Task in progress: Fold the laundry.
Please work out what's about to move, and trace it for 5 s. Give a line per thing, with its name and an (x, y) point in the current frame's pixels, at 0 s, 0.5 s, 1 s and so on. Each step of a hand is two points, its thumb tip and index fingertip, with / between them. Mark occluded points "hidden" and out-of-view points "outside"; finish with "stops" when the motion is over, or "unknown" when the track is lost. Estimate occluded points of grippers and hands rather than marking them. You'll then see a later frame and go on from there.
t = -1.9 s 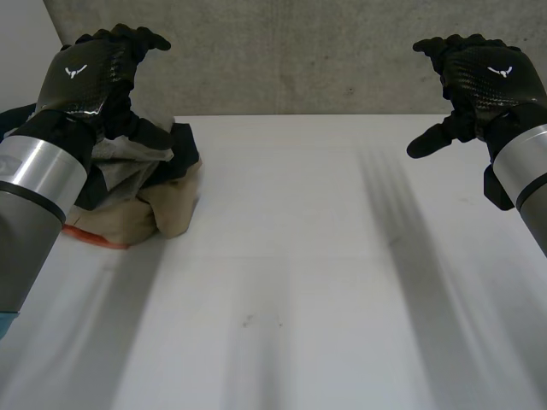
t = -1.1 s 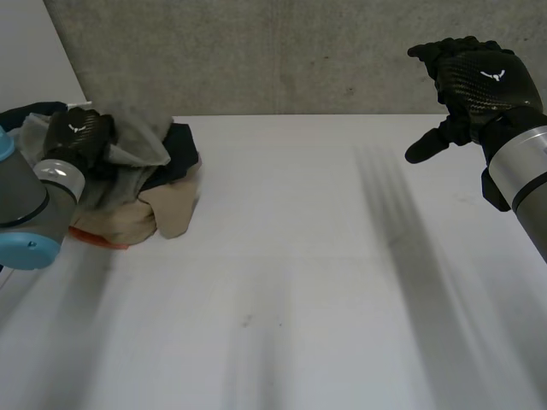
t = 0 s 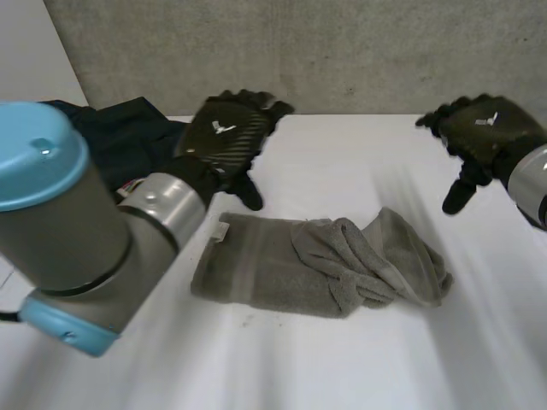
gray towel: (320, 265) (320, 265) (353, 183) (332, 193) (321, 202) (337, 198) (340, 216) (335, 207) (330, 197) (335, 194) (353, 236)
left robot hand: (257, 206)/(291, 108) (220, 298)/(242, 242) (205, 121)/(213, 58) (206, 205)/(224, 145) (215, 275)/(240, 218) (207, 224)/(225, 178) (181, 201)/(196, 166) (185, 219)/(199, 180) (189, 238)/(203, 194) (177, 238)/(193, 196) (181, 265)/(201, 222)
right robot hand: (448, 209)/(418, 123) (426, 293)/(404, 243) (470, 104)/(458, 65) (455, 109)/(443, 71) (450, 98)/(433, 67) (484, 80)/(469, 54) (507, 157)/(500, 124) (503, 181)/(491, 148) (498, 205)/(483, 171) (520, 212)/(501, 173) (541, 244)/(531, 201)

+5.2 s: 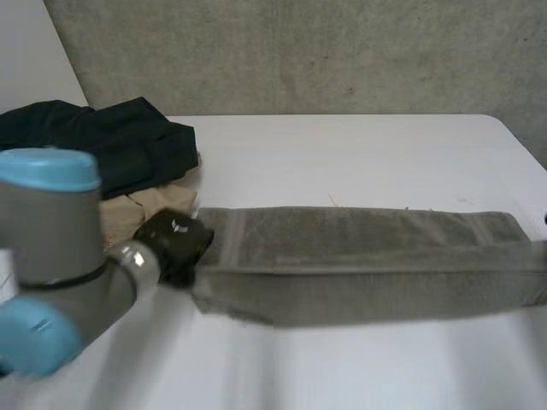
gray towel: (363, 265) (359, 43) (353, 185) (363, 262) (363, 245) (363, 245) (363, 245) (363, 245) (418, 254) (380, 255) (349, 255)
left robot hand: (188, 284)/(210, 239) (171, 39)/(173, 9) (201, 216)/(219, 177) (190, 299)/(214, 256) (218, 207)/(237, 147) (212, 219)/(232, 151) (206, 231)/(227, 155) (205, 236)/(225, 158) (202, 228)/(222, 146) (198, 223)/(215, 137) (217, 226)/(236, 139)
right robot hand: (545, 265)/(545, 220) outside (515, 178)/(503, 139) outside (541, 225)/(515, 167) outside outside (544, 281)/(526, 241) outside (306, 293)/(249, 244) (387, 291)/(346, 240)

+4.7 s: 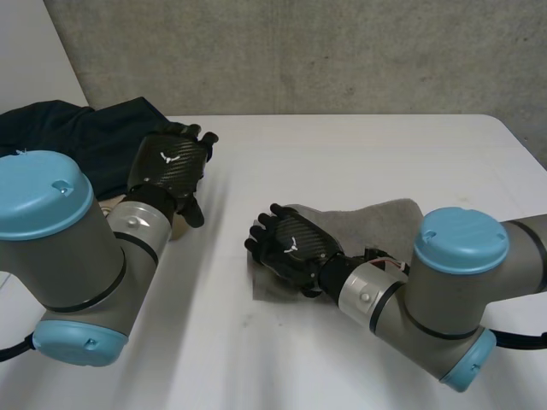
gray towel: (349, 255) (349, 255) (326, 256) (307, 258) (303, 259) (302, 259) (303, 258) (323, 248) (397, 221) (472, 194) (516, 178)
left robot hand: (197, 224)/(213, 137) (231, 228)/(251, 141) (239, 212)/(258, 121) (252, 216)/(268, 126) (277, 277)/(290, 198) (285, 244)/(316, 158) (321, 237)/(376, 145) (318, 243)/(373, 151) (317, 234)/(371, 139) (317, 225)/(369, 127) (231, 190)/(268, 109)
right robot hand: (306, 293)/(249, 244) (441, 290)/(410, 237) (381, 265)/(350, 195) (337, 252)/(308, 171) (355, 278)/(336, 206) (368, 274)/(354, 198) (343, 305)/(335, 236) (336, 273)/(332, 234) outside outside outside

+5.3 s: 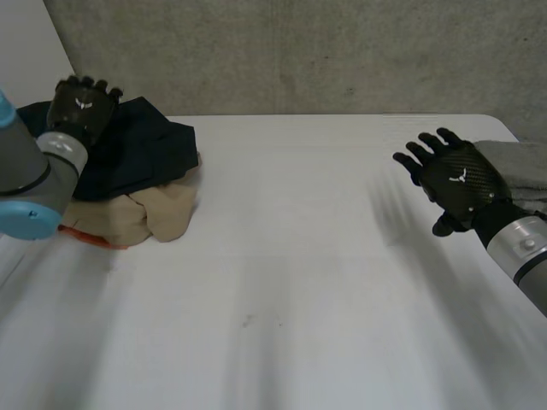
dark navy shorts: (92, 152) (180, 194) (268, 235) (303, 252) (304, 252) (307, 250) (315, 237) (318, 238) (319, 242) (324, 233) (325, 196)
tan garment: (127, 199) (131, 194) (136, 189) stops
left robot hand: (104, 145)/(118, 91) (165, 166)/(191, 102) (225, 186)/(265, 113) (216, 270)/(244, 181) (281, 297)/(309, 217) (318, 304)/(344, 262) (232, 222)/(250, 182) (222, 251)/(240, 197) (228, 309)/(250, 245) (234, 294)/(255, 242) (214, 206)/(235, 155)
right robot hand: (437, 231)/(396, 156) (445, 240)/(410, 163) (454, 248)/(425, 170) (421, 267)/(383, 189) (411, 229)/(370, 172) (387, 237)/(353, 205) (399, 235)/(369, 192) (419, 259)/(392, 203) (441, 297)/(414, 228) (432, 277)/(411, 227) (459, 212)/(433, 169)

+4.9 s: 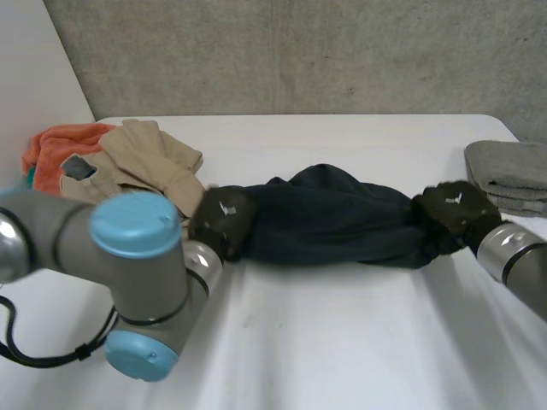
dark navy shorts: (329, 220) (316, 121) (315, 56) (308, 182) (346, 278) (356, 239) (359, 221) (361, 222) (362, 222) (364, 221) (359, 223)
left robot hand: (235, 256)/(254, 209) (171, 104)/(198, 47) outside (227, 224)/(244, 167) (191, 374)/(238, 312) (252, 198)/(272, 146) (263, 178)/(284, 113) (256, 188)/(277, 111) (247, 200)/(268, 115) (253, 204)/(270, 116) (262, 203)/(280, 115)
right robot hand: (434, 249)/(415, 208) (509, 137)/(470, 92) outside (416, 196)/(395, 159) (503, 340)/(459, 299) (466, 231)/(443, 196) (447, 198)/(425, 142) (456, 204)/(428, 156) (456, 229)/(433, 171) (477, 260)/(458, 210) (460, 253)/(447, 208)

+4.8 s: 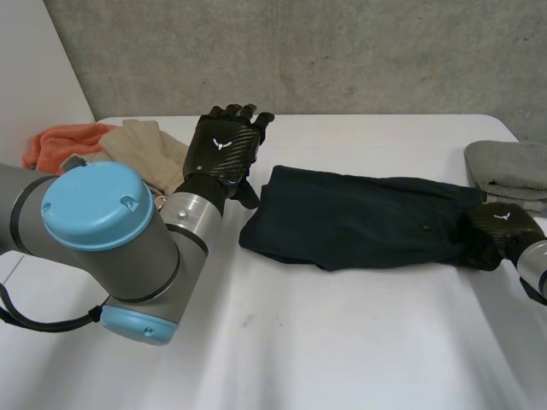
dark navy shorts: (366, 220) (349, 226) (333, 232) (327, 236) (327, 237) (325, 234) (338, 200) (397, 172) (482, 163) (515, 160) (515, 160)
left robot hand: (253, 204)/(270, 116) (275, 200)/(295, 113) (297, 196)/(320, 110) (298, 219)/(324, 142) (312, 212)/(352, 129) (336, 194)/(384, 93) (327, 188)/(376, 87) (323, 177)/(373, 76) (327, 175)/(376, 71) (244, 118)/(256, 27) (164, 133)/(165, 71)
right robot hand: (473, 261)/(461, 222) (440, 241)/(426, 186) (407, 222)/(392, 149) (400, 225)/(377, 154) (388, 268)/(356, 199) (370, 284)/(341, 217) (377, 224)/(356, 164) outside outside (467, 127)/(443, 37) (444, 185)/(413, 103)

